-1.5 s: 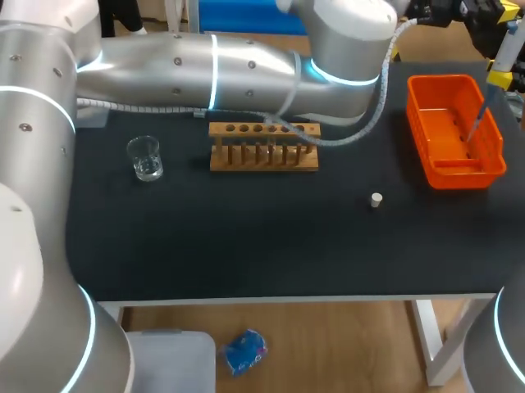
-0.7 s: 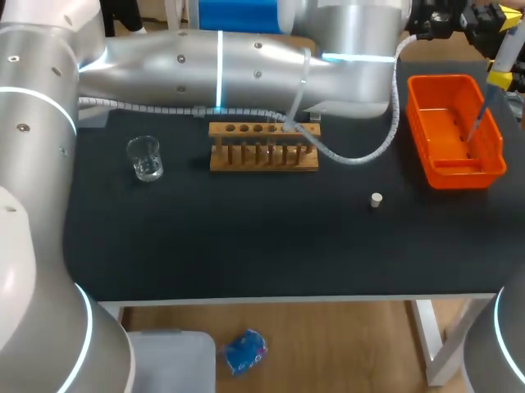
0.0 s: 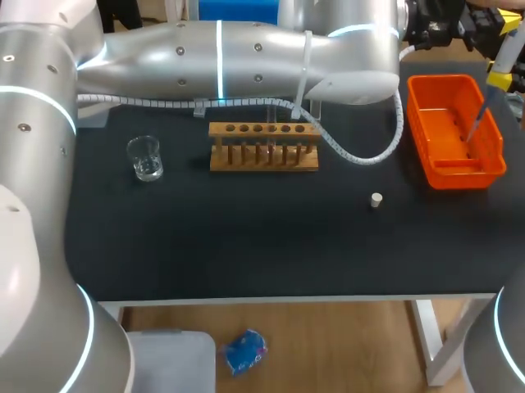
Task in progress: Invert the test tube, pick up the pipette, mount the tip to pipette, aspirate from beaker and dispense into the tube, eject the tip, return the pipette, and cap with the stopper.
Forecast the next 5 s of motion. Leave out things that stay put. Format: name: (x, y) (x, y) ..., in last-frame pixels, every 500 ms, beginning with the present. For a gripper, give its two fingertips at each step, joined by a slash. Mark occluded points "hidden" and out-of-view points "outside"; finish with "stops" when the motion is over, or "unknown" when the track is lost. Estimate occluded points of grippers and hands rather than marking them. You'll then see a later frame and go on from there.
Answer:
grey and blue pipette: (504, 63) (503, 64) (502, 66) (503, 65) (504, 62) (504, 62) (504, 62) (504, 62) (504, 62) (504, 62) (447, 69)
clear pipette tip: (472, 132) (469, 135) (465, 138) (462, 137) (455, 134) stops
robot's left gripper: (521, 19)/(521, 19) (521, 23)/(521, 23) (518, 26)/(518, 26) (521, 19)/(521, 19) outside (479, 10)/(479, 10) (457, 3)/(466, 18) (439, 4)/(456, 36) (379, 41)/(396, 75) (342, 44)/(359, 78) (324, 64)/(335, 98)
robot's right gripper: (485, 75)/(485, 67) (485, 77)/(484, 69) (485, 77)/(484, 70) (485, 76)/(484, 68) (486, 74)/(485, 66) (486, 74)/(485, 66) (486, 74)/(485, 66) (486, 74)/(485, 66) (486, 74)/(485, 66) (485, 74)/(485, 66) (434, 87)/(431, 78)

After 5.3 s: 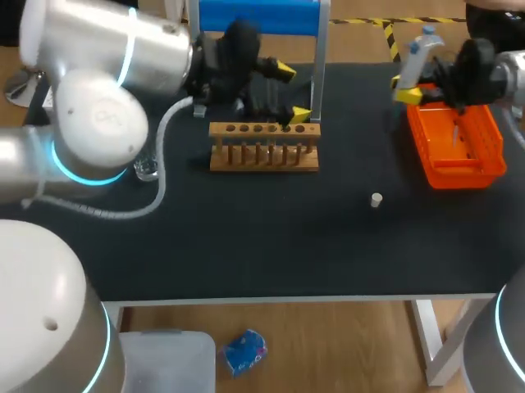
grey and blue pipette: (413, 73) (403, 76) (385, 81) (351, 90) (333, 99) (318, 109) (310, 114) (305, 117) (293, 117) stops
robot's left gripper: (295, 78)/(308, 112) (286, 82)/(299, 118) (279, 87)/(291, 121) (278, 92)/(290, 127) (278, 93)/(290, 128) (278, 90)/(289, 125) (279, 92)/(292, 126) (284, 92)/(297, 126) (291, 95)/(302, 125) (293, 100)/(302, 122) (295, 107)/(300, 120)
robot's right gripper: (392, 94)/(388, 85) (387, 93)/(382, 84) (360, 107)/(355, 97) (324, 117)/(317, 108) (323, 117)/(317, 108) (302, 135)/(297, 125) (293, 138)/(289, 128) (288, 142)/(284, 132) (276, 142)/(272, 132) stops

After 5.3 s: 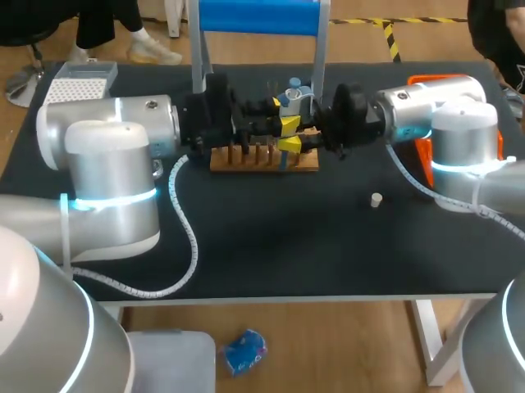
grey and blue pipette: (290, 118) (291, 117) (281, 107) (258, 90) (252, 86) (226, 60) (220, 42) (222, 38) (224, 34) (221, 32) (219, 30)
robot's left gripper: (296, 108)/(299, 118) (296, 107)/(300, 117) (287, 99)/(291, 108) (261, 75)/(267, 82) (256, 77)/(263, 84) (227, 45)/(236, 50) (216, 23)/(226, 26) (219, 16)/(229, 18) (220, 13)/(230, 14) (220, 13)/(230, 14) (215, 12)/(225, 13)
robot's right gripper: (274, 143)/(270, 134) (274, 143)/(269, 133) (284, 147)/(274, 120) (321, 135)/(313, 103) (323, 134)/(318, 102) (331, 103)/(336, 76) (326, 75)/(341, 56) (312, 63)/(327, 46) (309, 55)/(326, 39) (291, 47)/(309, 33) (272, 42)/(290, 27)

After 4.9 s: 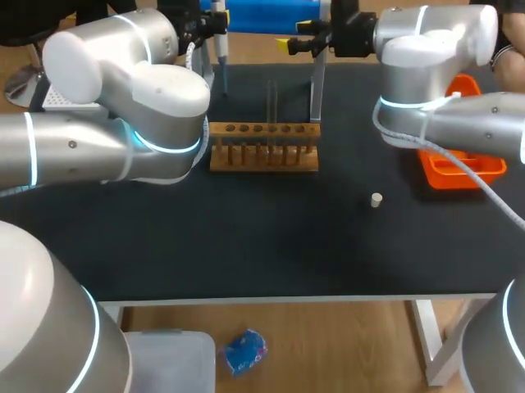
robot's left gripper: (216, 12)/(226, 13) (213, 13)/(223, 14) (211, 9)/(221, 9) (209, 5)/(220, 6) (206, 4)/(216, 5) (205, 5)/(216, 6) (207, 11)/(217, 11) (208, 15)/(218, 15) (209, 18)/(219, 19) (211, 21)/(221, 21) (207, 22)/(225, 23)

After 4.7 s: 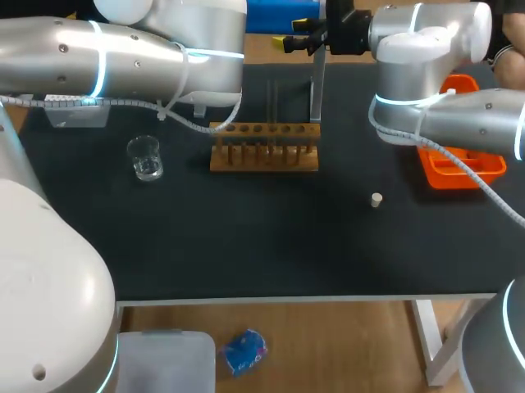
robot's left gripper: (211, 21)/(221, 21) (207, 21)/(225, 21) (208, 24)/(226, 24) (207, 27)/(229, 27) (208, 35)/(241, 41) (205, 50)/(234, 62) (218, 52)/(236, 74) (236, 66)/(244, 88) (238, 64)/(242, 85) (243, 69)/(249, 94) (252, 79)/(259, 103)
robot's right gripper: (271, 41)/(288, 27) (271, 41)/(288, 27) (271, 41)/(288, 27) (271, 41)/(288, 27) (271, 41)/(288, 27) (271, 41)/(288, 27) (284, 53)/(301, 37) (322, 88)/(339, 68) (340, 91)/(356, 70) (362, 131)/(379, 109) (395, 177)/(412, 154)

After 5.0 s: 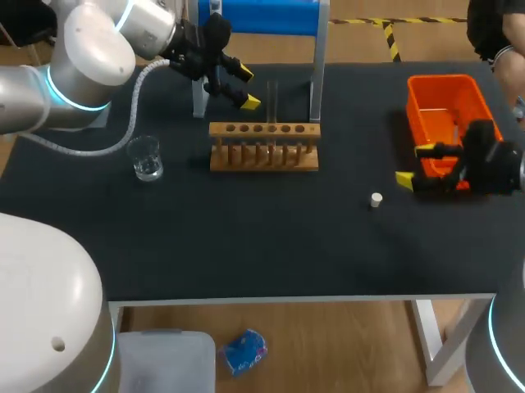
small white stopper: (376, 200) (376, 200) (376, 200) (376, 200) (376, 200) (376, 200) (376, 200) (376, 200) (376, 200) (376, 198) (372, 182)
robot's right gripper: (395, 177)/(412, 154) (408, 195)/(426, 173) (403, 200)/(422, 176) (391, 210)/(410, 185) (378, 210)/(395, 189) (371, 208)/(385, 190) (368, 205)/(379, 192) (365, 202)/(374, 192) (366, 201)/(373, 192) (369, 199)/(372, 194) (368, 192)/(372, 187)

